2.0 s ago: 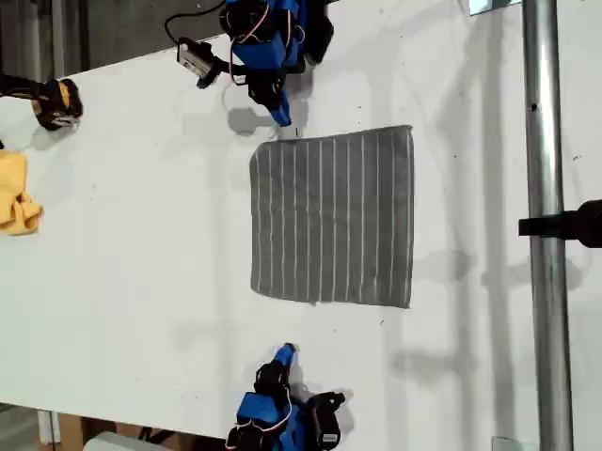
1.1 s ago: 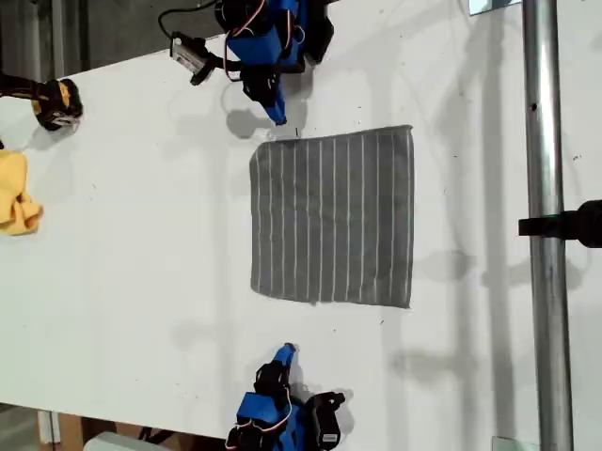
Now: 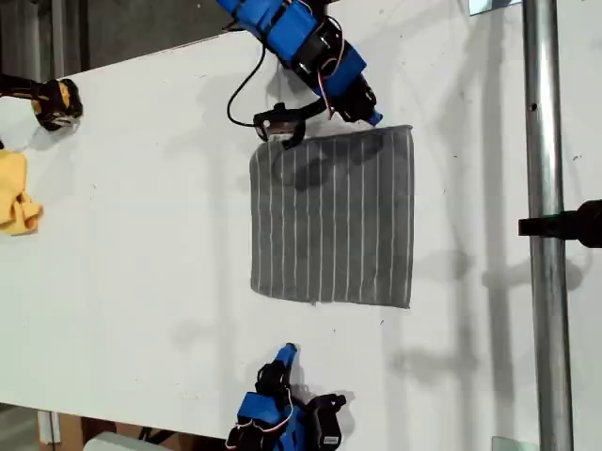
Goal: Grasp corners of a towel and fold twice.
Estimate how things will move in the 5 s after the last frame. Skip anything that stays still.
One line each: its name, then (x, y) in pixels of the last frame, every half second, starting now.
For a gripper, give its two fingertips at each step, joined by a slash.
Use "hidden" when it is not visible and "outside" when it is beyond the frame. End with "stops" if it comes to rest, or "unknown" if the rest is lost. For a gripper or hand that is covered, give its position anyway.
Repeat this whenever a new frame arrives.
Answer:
robot's left gripper: (292, 342)/(292, 343) (294, 343)/(294, 343) (294, 343)/(294, 343) (294, 343)/(294, 343) (294, 343)/(294, 343) (298, 346)/(298, 346) (343, 328)/(343, 329) (371, 302)/(370, 304) (383, 288)/(382, 290) (408, 290)/(406, 291) (409, 282)/(398, 296)
robot's right gripper: (376, 125)/(376, 124) (391, 142)/(389, 136) (393, 122)/(386, 102) (396, 139)/(390, 120) (396, 146)/(396, 145) (394, 147)/(394, 146) stops

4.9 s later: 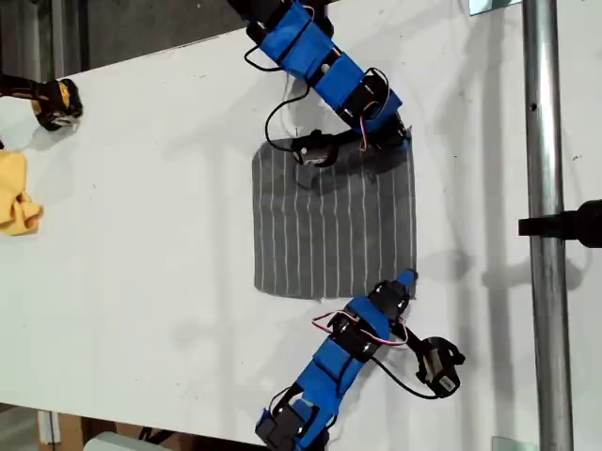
grey striped towel: (335, 216) (335, 216) (336, 215) (335, 216) (330, 219) (341, 221) (319, 224) (297, 226) (278, 226) (285, 226) (292, 224)
robot's left gripper: (409, 282)/(399, 295) (402, 292)/(388, 309) (405, 282)/(392, 299) (396, 284)/(395, 285) (394, 288)/(393, 289) (405, 305)/(404, 306) (345, 290)/(344, 291) (269, 275)/(269, 277) (257, 282)/(257, 283) (300, 284)/(300, 286) (301, 294)/(297, 311)
robot's right gripper: (389, 147)/(389, 147) (390, 147)/(390, 146) (391, 145)/(391, 144) (391, 145)/(391, 144) (391, 141)/(391, 141) (396, 127)/(395, 127) (344, 163)/(343, 163) (262, 178)/(262, 178) (257, 169)/(257, 168) (290, 168)/(290, 168) (293, 147)/(291, 127)

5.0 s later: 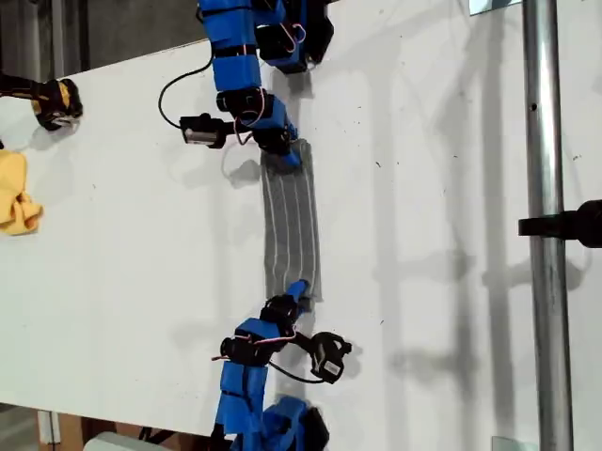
grey striped towel: (292, 224) (293, 224) (293, 224) (293, 224) (293, 224) (293, 224) (291, 195) (294, 149) (300, 174) (301, 184) (301, 182)
robot's left gripper: (301, 294)/(297, 311) (285, 325)/(284, 337) (293, 342)/(293, 347) (295, 339)/(296, 345) (298, 341)/(299, 346) stops
robot's right gripper: (293, 147)/(291, 127) (276, 117)/(278, 99) (271, 115)/(275, 101) (280, 134)/(284, 108) (285, 143)/(285, 112) (283, 166)/(283, 164) (272, 143)/(272, 142) (269, 104)/(270, 103) (285, 171)/(285, 170) (297, 211)/(297, 205) (279, 188)/(278, 174)

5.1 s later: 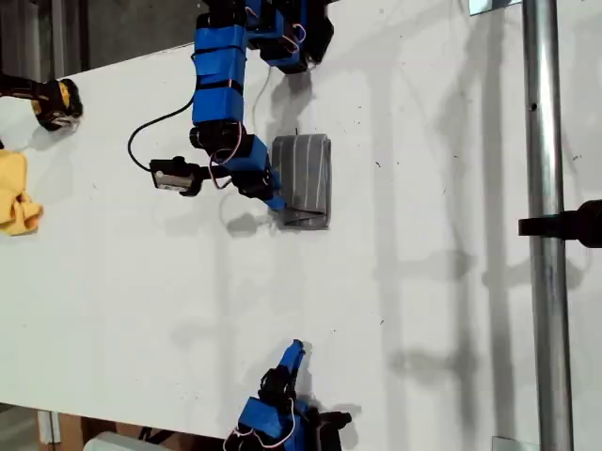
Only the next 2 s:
robot's right gripper: (277, 195)/(276, 182) (254, 192)/(254, 190) (272, 137)/(272, 137) (293, 123)/(294, 116) (299, 122)/(300, 114)

